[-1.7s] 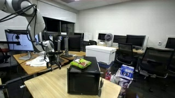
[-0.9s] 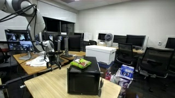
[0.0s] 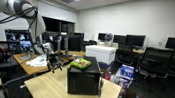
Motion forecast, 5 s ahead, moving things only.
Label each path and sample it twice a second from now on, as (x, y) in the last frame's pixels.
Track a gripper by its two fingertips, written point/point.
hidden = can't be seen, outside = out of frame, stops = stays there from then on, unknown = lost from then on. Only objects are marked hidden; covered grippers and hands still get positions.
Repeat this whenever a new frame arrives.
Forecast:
black microwave door: (72, 73) (72, 73) (72, 73) (72, 73) (72, 73) (72, 73) (69, 73) (62, 72) (58, 72) (56, 72) (55, 72)
gripper: (62, 70)/(55, 73) (67, 73)/(62, 76) (72, 74)/(68, 79) (73, 78)/(69, 82) (71, 79)/(69, 81) (70, 79)/(70, 80) (67, 79)/(67, 80) (55, 82)/(53, 83) (51, 81)/(46, 85) (48, 81)/(40, 84) (45, 75)/(38, 75)

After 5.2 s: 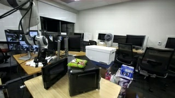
black microwave door: (55, 72) (55, 72) (55, 72) (55, 72) (55, 72) (55, 72) (55, 72) (54, 71) (53, 71) (52, 70) (52, 69)
gripper: (44, 69)/(37, 67) (45, 62)/(38, 60) (52, 60)/(44, 59) (60, 59)/(52, 59) (68, 59)/(61, 58) (72, 62)/(70, 62) (67, 64)/(67, 64) (64, 67)/(63, 67) (58, 71)/(58, 71) (48, 70)/(48, 70) (45, 71)/(44, 71)

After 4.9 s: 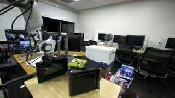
gripper: (46, 71)/(45, 71) (41, 70)/(41, 70) (53, 68)/(49, 69) (62, 65)/(54, 64) (63, 58)/(57, 56) (69, 54)/(64, 54) (75, 55)/(70, 56) (78, 56)/(73, 59) (81, 60)/(76, 63) (80, 61)/(77, 64) (79, 61)/(77, 63)

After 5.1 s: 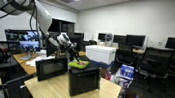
green snack packet: (79, 64) (76, 64) (75, 64) (72, 65) stops
gripper: (79, 61)/(77, 63) (76, 61)/(73, 63) (73, 61)/(70, 63) (67, 62)/(64, 64) (61, 62)/(58, 64) (61, 61)/(58, 63) (63, 60)/(55, 65) (66, 60)/(60, 66) (71, 61)/(66, 67) (74, 61)/(71, 67) (74, 62)/(71, 67)

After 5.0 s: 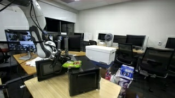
green snack packet: (72, 65) (71, 65) (70, 65) (60, 82) (57, 93) (57, 95) stops
gripper: (74, 62)/(71, 67) (73, 62)/(70, 67) (70, 62)/(67, 67) (64, 66)/(60, 71) (60, 72)/(55, 77) (60, 76)/(52, 80) (59, 81)/(52, 82) (58, 82)/(55, 81) (59, 81)/(59, 81) (64, 84)/(61, 84) (61, 91)/(55, 90)

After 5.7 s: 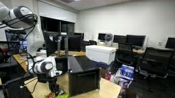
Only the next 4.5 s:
green snack packet: (57, 95) (57, 95) (57, 93) (59, 91) (58, 86) (58, 81) (59, 75) (61, 73) (63, 71) (64, 71)
gripper: (57, 96)/(53, 95) (57, 93)/(54, 93) (57, 90)/(53, 91) (58, 87)/(54, 88) (57, 83)/(54, 84) (57, 78)/(54, 79) (57, 74)/(55, 75) (59, 71)/(56, 72) (61, 70)/(59, 71) (63, 70)/(61, 71)

